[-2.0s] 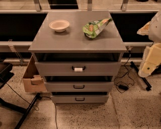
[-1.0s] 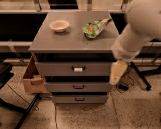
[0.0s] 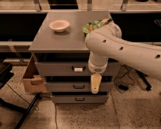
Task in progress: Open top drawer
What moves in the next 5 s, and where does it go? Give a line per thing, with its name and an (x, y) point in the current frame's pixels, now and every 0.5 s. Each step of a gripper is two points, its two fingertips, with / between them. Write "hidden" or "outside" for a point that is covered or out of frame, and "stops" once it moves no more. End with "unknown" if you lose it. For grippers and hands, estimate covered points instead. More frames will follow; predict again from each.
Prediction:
grey drawer with white-taped handle: (78, 66) (78, 66) (78, 66) (78, 66) (78, 66) (78, 66) (78, 66) (78, 66) (78, 66) (78, 67) (78, 69)
robot gripper with yellow fingers: (95, 92)/(95, 63) (89, 92)/(90, 64) (85, 90)/(85, 63) (82, 90)/(82, 63) (81, 90)/(81, 64) (81, 90)/(81, 64) (82, 89)/(81, 63) (82, 88)/(81, 63) (82, 89)/(81, 63) (81, 84)/(81, 68) (80, 79)/(80, 75)

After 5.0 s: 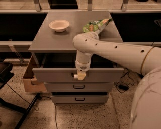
grey drawer with white-taped handle: (78, 69) (78, 69) (78, 69) (78, 69) (78, 69) (78, 69) (78, 70) (78, 71) (78, 71) (78, 72) (78, 73)
robot gripper with yellow fingers: (80, 79)/(80, 75) (80, 80)/(80, 76) (80, 79)/(80, 75) (80, 79)/(80, 75) (80, 79)/(80, 75) (80, 79)/(80, 76) (80, 80)/(80, 77) (81, 83)/(81, 79) (81, 83)/(81, 79) (82, 85)/(82, 81) (82, 87)/(82, 83)

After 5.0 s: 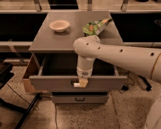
grey drawer with white-taped handle: (78, 73) (78, 75) (78, 76) (78, 78) (78, 79) (78, 80) (78, 81) (78, 83) stops
robot gripper with yellow fingers: (82, 87)/(82, 83) (82, 90)/(82, 86) (83, 93)/(83, 89) (83, 96)/(83, 93) (83, 99)/(83, 95) (83, 100)/(83, 97) (83, 102)/(83, 99) (85, 113)/(84, 107) (80, 128)/(80, 128) (84, 128)/(84, 126) (91, 114)/(91, 110)

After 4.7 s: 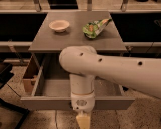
grey drawer with white-taped handle: (78, 84) (78, 84) (78, 84) (78, 84) (78, 84) (78, 85) (78, 87) (78, 88) (78, 88) (78, 89) (78, 92)
robot gripper with yellow fingers: (85, 128)/(85, 125) (94, 107)/(93, 103) (96, 98)/(96, 94) (96, 95)/(95, 92) (95, 92)/(95, 89) (96, 99)/(96, 96) (97, 101)/(96, 99) (97, 101)/(97, 98) (97, 101)/(97, 98) (98, 104)/(96, 95) (99, 112)/(96, 87)

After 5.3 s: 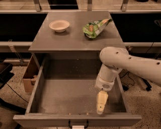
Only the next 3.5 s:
robot gripper with yellow fingers: (100, 113)/(96, 86) (99, 108)/(97, 90) (101, 97)/(100, 92) (113, 85)/(113, 82) (119, 80)/(118, 78) (119, 82)/(118, 77) (118, 86)/(118, 73) (118, 92)/(120, 65)

